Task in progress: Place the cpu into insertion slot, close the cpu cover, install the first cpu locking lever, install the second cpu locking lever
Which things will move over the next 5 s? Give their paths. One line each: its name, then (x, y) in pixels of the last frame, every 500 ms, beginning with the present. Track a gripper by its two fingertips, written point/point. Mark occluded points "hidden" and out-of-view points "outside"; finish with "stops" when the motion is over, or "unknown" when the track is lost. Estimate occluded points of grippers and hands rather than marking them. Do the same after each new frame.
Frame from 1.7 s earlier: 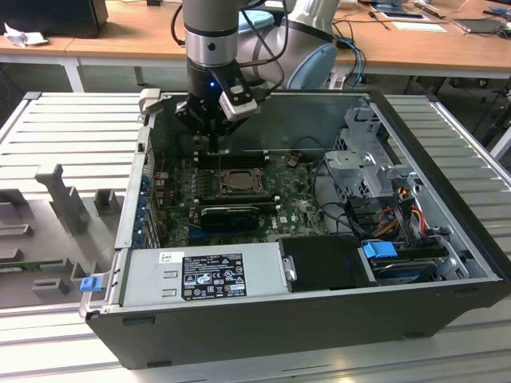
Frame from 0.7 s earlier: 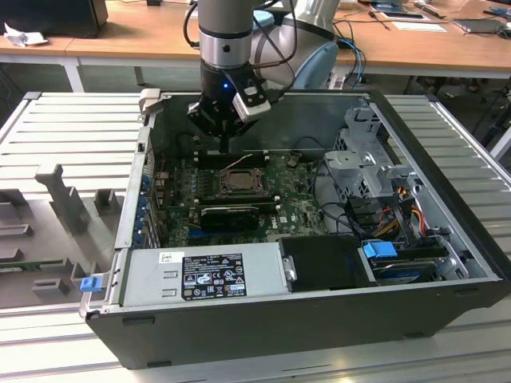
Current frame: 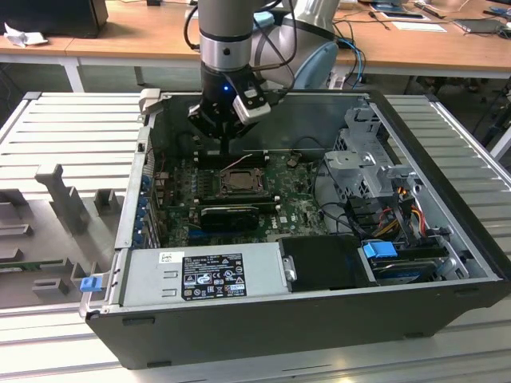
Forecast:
gripper: (225, 154)/(225, 154) (225, 155)/(225, 155) (227, 158)/(227, 158) (229, 158)/(229, 158) (230, 159)/(230, 159) (235, 160)/(234, 160) (237, 160)/(237, 160) (241, 161)/(240, 161) (243, 162)/(243, 162) (246, 163)/(245, 163) (246, 165)/(246, 165)

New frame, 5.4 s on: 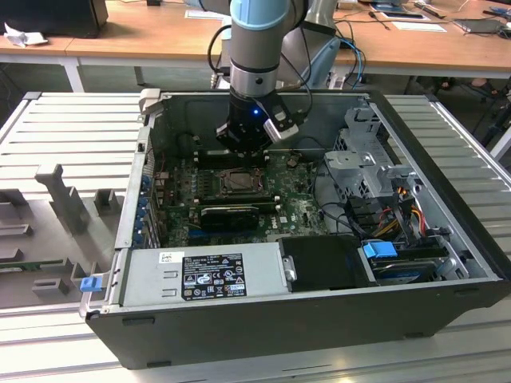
gripper: (247, 166)/(246, 166) (247, 167)/(246, 167) (247, 168)/(246, 168) (247, 169)/(247, 169) (247, 168)/(247, 168) (247, 163)/(247, 163) (248, 164)/(247, 164) (248, 165)/(247, 165) (248, 165)/(247, 165) (248, 163)/(248, 163) (249, 151)/(249, 151)

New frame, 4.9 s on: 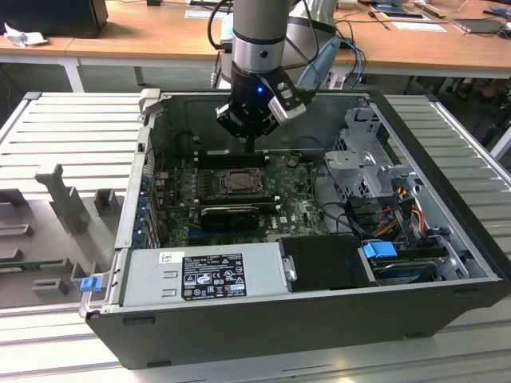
gripper: (249, 156)/(248, 156) (250, 152)/(249, 152) (250, 163)/(250, 163) (251, 173)/(250, 173) (251, 179)/(250, 179) (250, 185)/(250, 185) (250, 187)/(250, 187) (244, 188)/(243, 188) (234, 188)/(234, 188) (231, 191)/(231, 191) (230, 194)/(230, 194)

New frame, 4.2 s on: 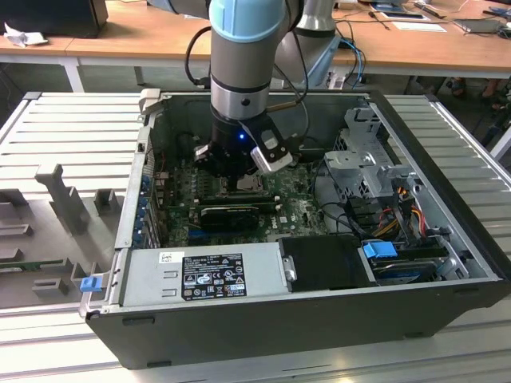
gripper: (232, 189)/(232, 189) (231, 193)/(231, 193) (230, 194)/(230, 194) (227, 195)/(226, 195) (224, 195)/(224, 195) (222, 195)/(222, 195) stops

